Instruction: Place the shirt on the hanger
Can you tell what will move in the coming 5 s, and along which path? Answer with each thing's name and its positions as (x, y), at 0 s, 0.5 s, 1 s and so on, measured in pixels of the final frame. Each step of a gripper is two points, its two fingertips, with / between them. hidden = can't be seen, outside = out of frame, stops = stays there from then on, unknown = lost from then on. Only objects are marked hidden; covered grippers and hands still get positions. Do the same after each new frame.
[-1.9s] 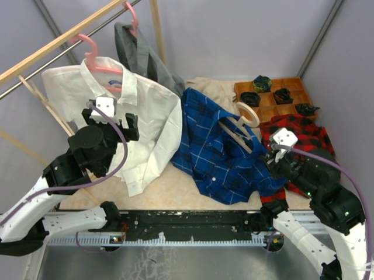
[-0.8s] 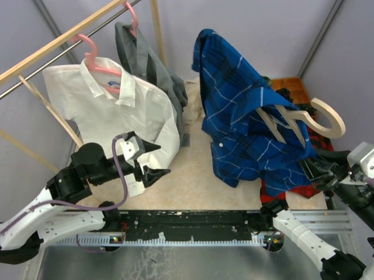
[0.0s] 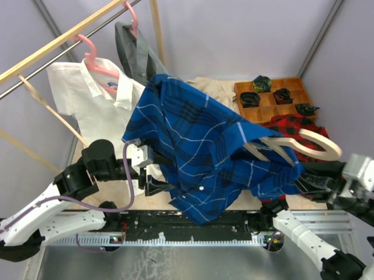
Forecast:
blue plaid shirt: (205, 149) (196, 157) (188, 156) (182, 152) (177, 151) (171, 150) (162, 147) (156, 146) (152, 126) (149, 130) (131, 114)
thick beige hanger: (270, 148) (219, 130) (209, 127) (198, 116) (172, 107) (148, 99) (131, 94) (119, 93) (137, 60) (118, 81) (111, 67)
white shirt: (114, 117) (112, 116) (112, 116) (111, 116) (110, 116) (109, 116) (109, 116) (110, 113) (113, 95) (134, 88) (143, 85)
pink hanger: (99, 67) (99, 67) (99, 67) (99, 67) (99, 67) (99, 67) (99, 67) (103, 62) (125, 38) (133, 35) (133, 36)
grey shirt: (153, 77) (153, 77) (153, 77) (153, 77) (153, 77) (153, 77) (153, 77) (154, 77) (161, 74) (171, 73) (172, 74)
pink hanger: (134, 26) (134, 26) (134, 26) (134, 26) (134, 26) (134, 26) (134, 26) (134, 26) (138, 24) (142, 22) (143, 22)
robot's left gripper: (174, 163)/(176, 186) (170, 167)/(172, 185) (171, 173)/(171, 189) stops
robot's right gripper: (276, 159)/(277, 158) (242, 149)/(242, 149) (231, 148)/(231, 147) (218, 141)/(218, 140) (196, 135)/(196, 135) (178, 120)/(178, 120) (165, 115)/(165, 114) (147, 118)/(147, 118) (156, 87)/(156, 86) (149, 104)/(150, 104) (132, 92)/(133, 91)

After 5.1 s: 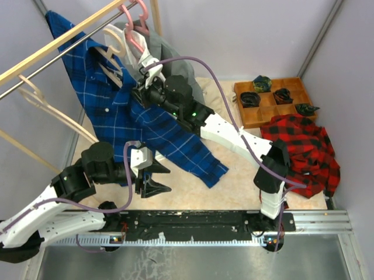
blue plaid shirt: (126, 108) (123, 108) (120, 105) (117, 102) (116, 100) (117, 100) (125, 107) (126, 111) stops
thick beige hanger: (110, 61) (109, 65) (104, 61) (99, 56) (97, 53) (98, 51) (103, 50) stops
robot's left gripper: (171, 172)/(172, 189) (170, 174)/(171, 191) (169, 174)/(171, 191) (170, 173)/(171, 190) (168, 173)/(169, 190) (167, 173)/(169, 191) (167, 174)/(169, 191) (169, 174)/(171, 192) (170, 166)/(175, 184) (160, 163)/(174, 171) (149, 157)/(167, 159)
robot's right gripper: (129, 88)/(129, 88) (124, 90)/(124, 90) (116, 82)/(116, 81) (113, 83)/(114, 83) (112, 81)/(112, 80) (113, 78)/(113, 78) (120, 79)/(121, 79) (133, 93)/(143, 86) (166, 102)/(187, 86) (203, 147)/(224, 140) (215, 156)/(235, 153)

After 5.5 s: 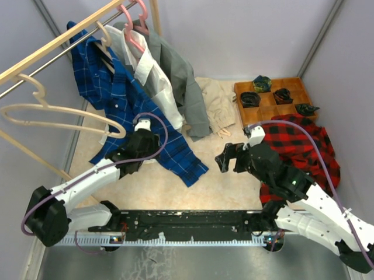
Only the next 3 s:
blue plaid shirt: (126, 111) (125, 109) (124, 108) (119, 105) (121, 108) stops
white shirt: (145, 79) (145, 80) (145, 81) (144, 86) stops
thin beige hanger: (58, 116) (53, 116) (47, 116) (42, 100) (47, 114) (42, 117) (41, 123)
robot's left gripper: (141, 148)/(157, 148) (143, 133)/(151, 134) (137, 131)/(137, 131) (126, 110)/(126, 110) (131, 134)/(151, 137) (129, 140)/(149, 145) (128, 148)/(147, 153)
robot's right gripper: (216, 157)/(236, 154) (212, 162)/(231, 157) (206, 165)/(223, 158) (204, 166)/(222, 159) (209, 163)/(229, 159) (227, 142)/(250, 138) (252, 146)/(275, 144)

